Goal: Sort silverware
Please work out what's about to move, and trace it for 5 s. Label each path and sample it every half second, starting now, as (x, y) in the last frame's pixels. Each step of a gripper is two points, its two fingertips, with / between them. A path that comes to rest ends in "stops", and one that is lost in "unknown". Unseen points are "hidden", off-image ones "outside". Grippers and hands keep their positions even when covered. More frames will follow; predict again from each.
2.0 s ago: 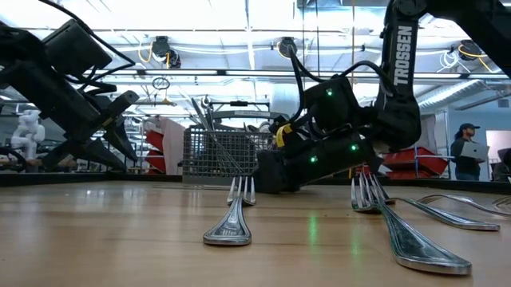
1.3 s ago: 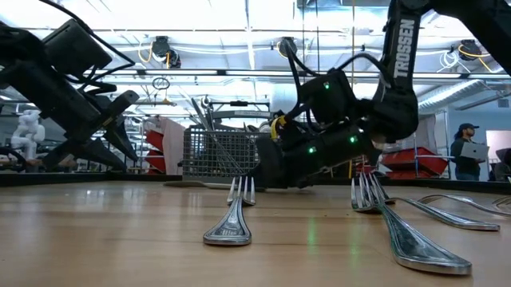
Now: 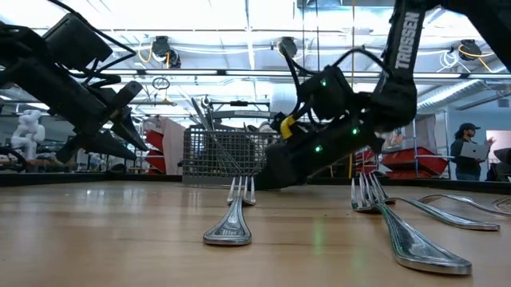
silver table knife: (227, 188) (228, 188) (234, 189) (234, 189) (234, 189) (234, 189) (224, 189) (214, 190) (204, 191) (202, 190) (199, 190)
robot's left gripper: (137, 158)/(147, 149) (137, 158)/(147, 150) (137, 158)/(147, 149) (137, 158)/(147, 150) (137, 159)/(146, 150) (137, 159)/(146, 150) (141, 153)/(150, 144) (148, 150)/(157, 141) (167, 160)/(164, 160) (169, 121)/(171, 115) (154, 126)/(156, 121)
robot's right gripper: (252, 195)/(259, 193) (253, 205)/(261, 205) (270, 213)/(277, 212) (271, 214)/(276, 213) (271, 215)/(273, 215) (274, 212)/(275, 212) (269, 159)/(270, 159) (270, 135)/(271, 135) (260, 134)/(260, 134) (253, 152)/(253, 152) (253, 180)/(253, 180)

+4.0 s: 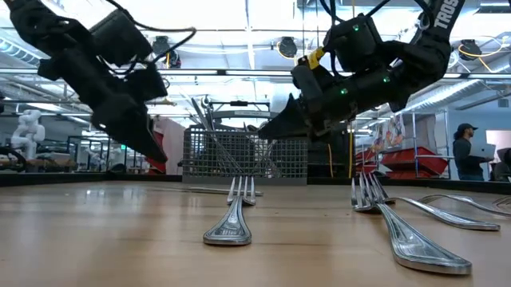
robot's left gripper: (167, 160)/(164, 160) (169, 121)/(171, 115) (154, 126)/(156, 121) (153, 128)/(155, 123) (113, 174)/(120, 170) (123, 181)/(135, 168) (120, 186)/(137, 168) (131, 190)/(150, 175) (141, 196)/(159, 181) (147, 190)/(155, 184) (140, 198)/(147, 192)
robot's right gripper: (260, 134)/(260, 134) (253, 152)/(253, 152) (253, 180)/(253, 180) (252, 189)/(252, 189) (252, 196)/(252, 196) (253, 199)/(253, 199) (252, 198)/(252, 198) (253, 200)/(253, 200) (254, 202)/(254, 202) (255, 203)/(255, 203) (260, 209)/(260, 209)

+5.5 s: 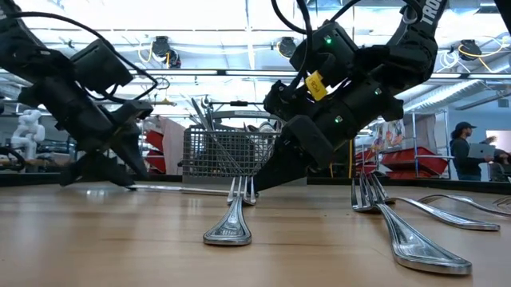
silver table knife: (192, 190) (188, 190) (187, 190) (184, 190) (180, 191) (176, 191) (178, 193) (178, 193) (178, 193) (178, 193) (182, 193)
robot's left gripper: (127, 197)/(139, 187) (110, 194)/(123, 184) (105, 204)/(119, 192) (95, 204)/(109, 191) (86, 205)/(97, 192) (77, 201)/(78, 200) (111, 177)/(111, 177) (76, 193)/(79, 189) (72, 135)/(72, 134) (81, 156)/(81, 155) (68, 197)/(68, 197)
robot's right gripper: (262, 211)/(262, 211) (262, 211)/(262, 211) (261, 210)/(261, 210) (262, 211)/(262, 211) (262, 211)/(262, 211) (262, 210)/(262, 210) (250, 171)/(250, 171) (236, 136)/(236, 135) (247, 152)/(247, 152) stops

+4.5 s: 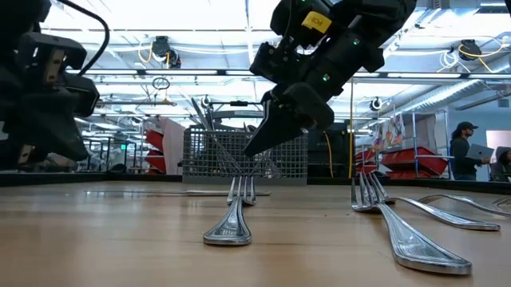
silver table knife: (178, 193) (182, 193) (187, 192) stops
robot's left gripper: (81, 156)/(81, 155) (68, 197)/(68, 197) (94, 199)/(94, 199) (118, 190)/(118, 190) (118, 164)/(119, 163) (126, 131)/(127, 130) (105, 149)/(107, 146) (79, 182)/(101, 162) (88, 185)/(111, 161) (93, 198)/(118, 173) (87, 208)/(113, 185)
robot's right gripper: (247, 152)/(247, 152) (247, 152)/(247, 152) (247, 151)/(247, 151) (247, 152)/(247, 152) (253, 175)/(253, 175) (264, 188)/(264, 188) (267, 191)/(267, 191) stops

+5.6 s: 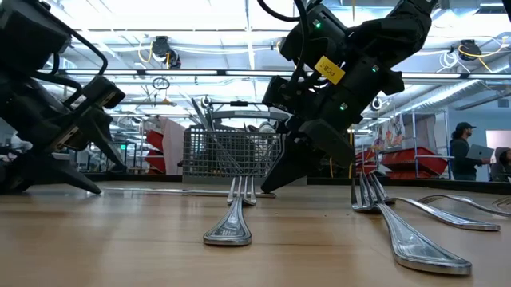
silver table knife: (188, 192) (188, 192) (188, 192) (188, 192) (190, 192) (205, 186) (215, 183) (235, 171) (245, 160) (246, 157) (247, 146)
robot's left gripper: (82, 211)/(109, 189) (96, 207)/(121, 186) (97, 206)/(121, 185) (99, 205)/(123, 184) (102, 206)/(123, 187) (122, 190)/(123, 189) (131, 182)/(131, 182) (161, 146)/(161, 146) (175, 127)/(175, 127) (180, 119)/(180, 119) (183, 113)/(183, 112)
robot's right gripper: (268, 193)/(268, 193) (268, 193)/(268, 193) (268, 192)/(268, 192) (267, 192)/(267, 192) (267, 192)/(267, 192) (268, 192)/(268, 192) (243, 117)/(243, 117) (239, 117)/(240, 116) (228, 136)/(230, 133) (220, 154)/(225, 150) (227, 151)/(228, 150)

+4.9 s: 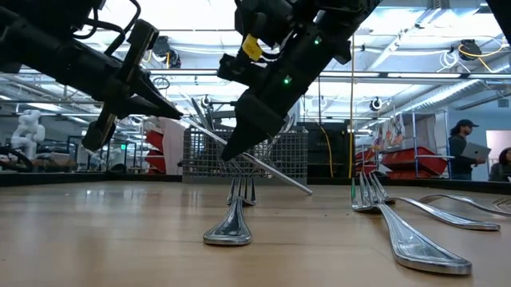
silver table knife: (245, 155) (255, 113) (224, 53) (210, 82) (209, 108) (208, 129) stops
robot's left gripper: (182, 115)/(182, 115) (193, 67)/(195, 56) (164, 65)/(167, 53) (162, 68)/(165, 57) (161, 73)/(164, 62) (161, 73)/(164, 62) (160, 67)/(161, 55) (159, 64)/(159, 51) stops
robot's right gripper: (226, 155)/(228, 153) (237, 110)/(239, 110) (215, 45)/(217, 46) (204, 68)/(207, 69) (209, 96)/(212, 96) (211, 100)/(221, 101) (296, 6)/(294, 16) (460, 51)/(466, 57) outside outside outside

